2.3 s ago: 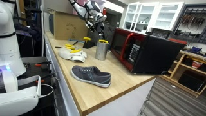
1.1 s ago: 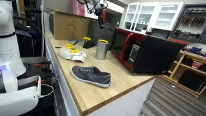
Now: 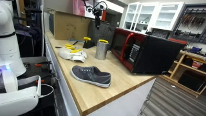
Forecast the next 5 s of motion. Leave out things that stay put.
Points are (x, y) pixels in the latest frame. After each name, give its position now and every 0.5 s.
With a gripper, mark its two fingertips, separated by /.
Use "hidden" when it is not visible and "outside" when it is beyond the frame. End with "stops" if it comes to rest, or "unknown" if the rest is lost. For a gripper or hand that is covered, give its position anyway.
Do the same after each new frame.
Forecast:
yellow T-handle hex key: (103, 46) (103, 46) (103, 46) (103, 46) (103, 46) (103, 45) (103, 42) (103, 38) (103, 33) (100, 28) (96, 28)
gripper: (98, 30)/(97, 27) (99, 31)/(98, 29) (101, 35)/(101, 33) (102, 38)/(102, 36) (103, 40)/(104, 38) (103, 41)/(104, 40) (103, 42)/(104, 42) (104, 38)/(104, 38) (104, 30)/(104, 30) (100, 24)/(100, 24) (96, 24)/(96, 24)

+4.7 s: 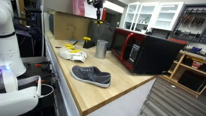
yellow T-handle hex key: (98, 26) (95, 28) (93, 28) (92, 29) (91, 29) (90, 31) (89, 32) (88, 34) (88, 36) (88, 38) (88, 39)
gripper: (99, 24)/(99, 23) (95, 25)/(95, 25) (92, 24)/(92, 23) (92, 24)/(92, 24) (91, 26)/(91, 26) (90, 29)/(91, 29) (90, 30)/(90, 30) (89, 31)/(89, 30) (89, 34)/(89, 34) (88, 36)/(88, 35) (88, 37)/(89, 37)

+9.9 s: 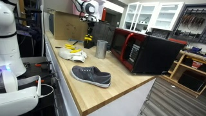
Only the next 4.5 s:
gripper: (89, 37)/(89, 37) (89, 37)/(89, 37) (88, 38)/(89, 37) (87, 37)/(88, 36) (90, 33)/(90, 31) (93, 31)/(91, 28) (92, 25)/(88, 23) (88, 17)/(82, 15) (83, 10)/(78, 9) (78, 7)/(73, 7)

